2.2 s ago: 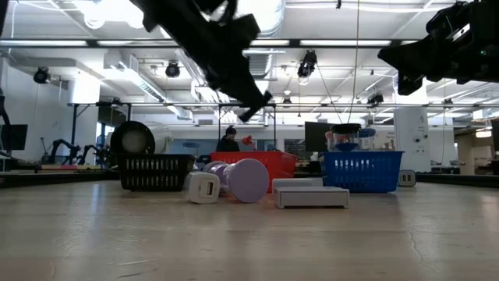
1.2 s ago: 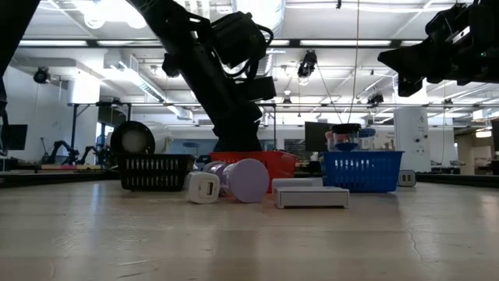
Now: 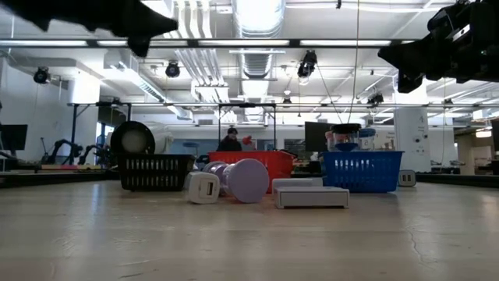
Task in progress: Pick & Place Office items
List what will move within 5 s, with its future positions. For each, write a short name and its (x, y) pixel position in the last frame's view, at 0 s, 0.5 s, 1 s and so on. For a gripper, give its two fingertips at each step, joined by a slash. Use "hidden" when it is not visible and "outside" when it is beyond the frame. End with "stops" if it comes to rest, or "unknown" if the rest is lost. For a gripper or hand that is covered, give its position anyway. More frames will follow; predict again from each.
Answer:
robot's left gripper: (179, 26)/(178, 25) (148, 44)/(148, 44) (144, 66)/(144, 66) (143, 75)/(143, 75) (144, 66)/(144, 66) stops
robot's right gripper: (379, 52)/(379, 52) (379, 52)/(379, 52) (379, 52)/(379, 52) (379, 52)/(379, 52) (381, 38)/(381, 38) (368, 27)/(368, 27) (338, 25)/(338, 25) (295, 81)/(295, 81) (281, 151)/(287, 156) (289, 169)/(299, 171) (287, 175)/(296, 176)

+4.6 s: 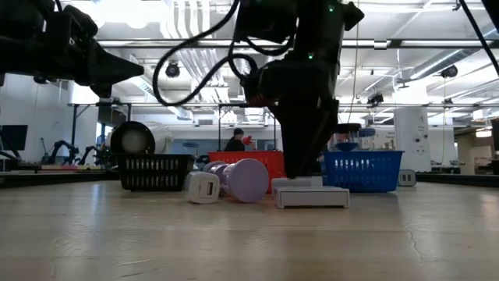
white power adapter: (297, 188) (297, 188) (297, 188) (298, 185) (297, 172) (311, 73) (336, 11) (351, 12) (371, 8) hidden hidden
robot's left gripper: (143, 70)/(143, 69) (143, 70)/(143, 70) (143, 70)/(143, 70) (143, 70)/(143, 70) (143, 70)/(143, 70) (143, 70)/(143, 70) (143, 72)/(143, 71) (145, 78)/(145, 77) (156, 55)/(155, 55) outside outside
robot's right gripper: (289, 174)/(299, 176) (287, 175)/(297, 177) (292, 177)/(295, 179) (296, 191)/(299, 191) (298, 184)/(297, 184) (286, 40)/(283, 52) (338, 3)/(333, 18) (350, 2)/(342, 16) outside/(365, 11) outside outside

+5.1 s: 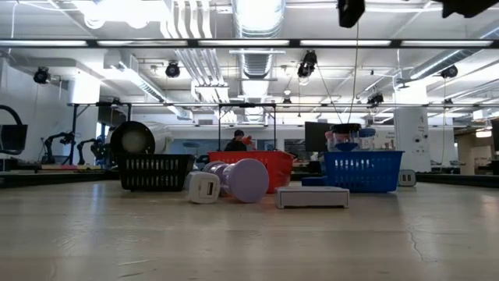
white power adapter: hidden hidden hidden hidden hidden hidden (140, 2) (119, 28) (115, 37) (140, 71) (159, 98)
robot's left gripper: outside outside outside outside outside outside (155, 11)/outside (134, 40)/(127, 27) (129, 47)/(121, 35) (141, 53)/(143, 47) (161, 125)/(161, 125)
robot's right gripper: outside outside outside outside outside outside (382, 18)/(380, 20) (394, 23)/(394, 23) (393, 32)/(393, 32) (394, 27)/(394, 27) (393, 28)/(393, 28)

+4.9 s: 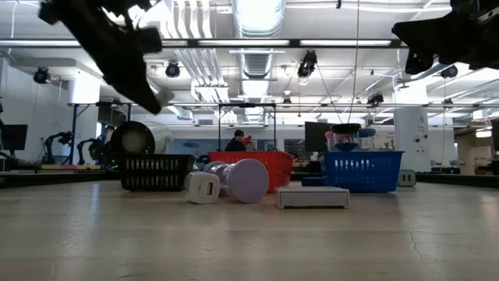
robot's left gripper: (160, 112)/(160, 111) (155, 161)/(155, 161) (161, 174)/(161, 173) (169, 114)/(164, 105) (149, 40)/(146, 36) (145, 68)/(145, 68) (145, 83)/(145, 83) (148, 82)/(148, 82) (172, 63)/(172, 63) (194, 109)/(192, 109) (194, 134)/(190, 135)

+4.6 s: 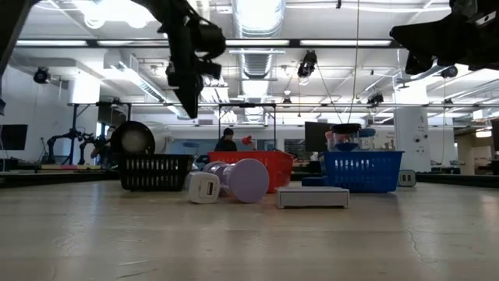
light blue hourglass: (191, 162) (191, 162) (191, 162) (191, 162) (191, 162) (193, 137) (197, 73) (194, 37) (180, 43) (166, 49) (168, 28)
robot's left gripper: (195, 117)/(192, 118) (196, 134)/(192, 135) (197, 142)/(195, 142) (195, 147)/(192, 148) (196, 147)/(195, 149) (193, 151)/(191, 153) (206, 88)/(206, 88) (174, 11)/(174, 2) (150, 11)/outside (150, 52)/(145, 39) (153, 42)/(146, 26)

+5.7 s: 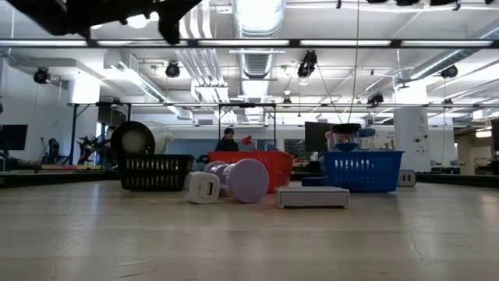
light blue hourglass: hidden hidden hidden hidden hidden hidden hidden (377, 2) (380, 27) (385, 68) (382, 108)
robot's left gripper: outside outside outside outside outside outside (210, 3)/outside (152, 29)/(142, 24) (140, 22)/(139, 21) stops
robot's right gripper: outside outside outside outside outside outside outside outside outside/(428, 3) (407, 43)/(394, 54) (386, 93)/(375, 98)

